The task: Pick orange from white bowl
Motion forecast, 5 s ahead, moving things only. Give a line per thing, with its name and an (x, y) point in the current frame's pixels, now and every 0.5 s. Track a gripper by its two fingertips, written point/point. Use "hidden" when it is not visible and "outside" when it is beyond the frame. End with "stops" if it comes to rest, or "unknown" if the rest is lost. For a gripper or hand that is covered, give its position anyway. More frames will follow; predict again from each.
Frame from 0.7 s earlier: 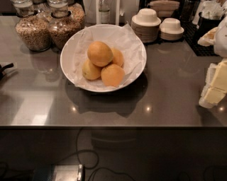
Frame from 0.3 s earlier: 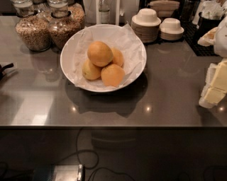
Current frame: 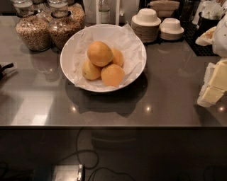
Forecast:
robot gripper with pale yellow fingers: (196, 42)/(202, 104) (167, 37)/(180, 94) (138, 29)/(158, 84) (112, 25)/(135, 78) (89, 36)/(111, 79) (78, 38)/(99, 76) (74, 28)/(96, 68) (75, 20)/(96, 62) (86, 21)/(102, 65) (92, 25)/(106, 68) (91, 30)/(106, 71)

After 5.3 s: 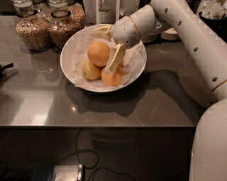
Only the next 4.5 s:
large orange: (100, 54) (100, 54) (100, 54) (99, 54) (99, 54) (96, 51) (93, 48) (85, 45) (77, 42) (79, 51)
robot gripper with pale yellow fingers: (90, 34)/(107, 72) (90, 37)/(108, 74) (89, 42)/(103, 72) (88, 44)/(96, 66) (88, 45)/(94, 64) (85, 41)/(92, 62) (81, 36)/(89, 61) (69, 31)/(81, 63) (57, 27)/(73, 66) (57, 33)/(74, 75)

